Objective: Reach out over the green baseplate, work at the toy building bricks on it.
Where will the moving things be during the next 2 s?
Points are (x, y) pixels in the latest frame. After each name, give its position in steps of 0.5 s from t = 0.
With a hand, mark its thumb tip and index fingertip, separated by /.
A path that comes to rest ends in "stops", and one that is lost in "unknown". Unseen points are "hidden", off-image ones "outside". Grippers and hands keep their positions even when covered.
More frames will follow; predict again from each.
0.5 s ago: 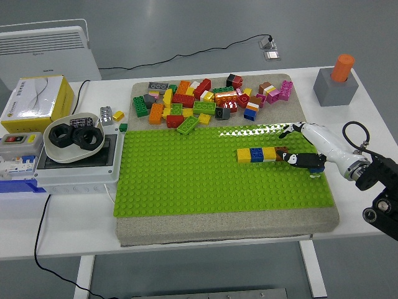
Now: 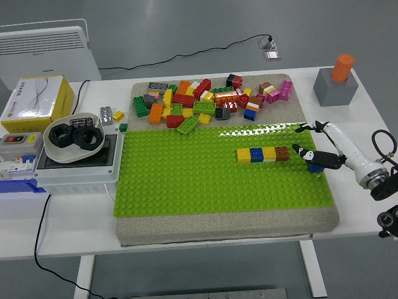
white and black robot hand: (294, 146)/(297, 131) (320, 159)/(319, 139) (324, 167)/(321, 146) (322, 169)/(318, 147) (318, 157)/(320, 135)

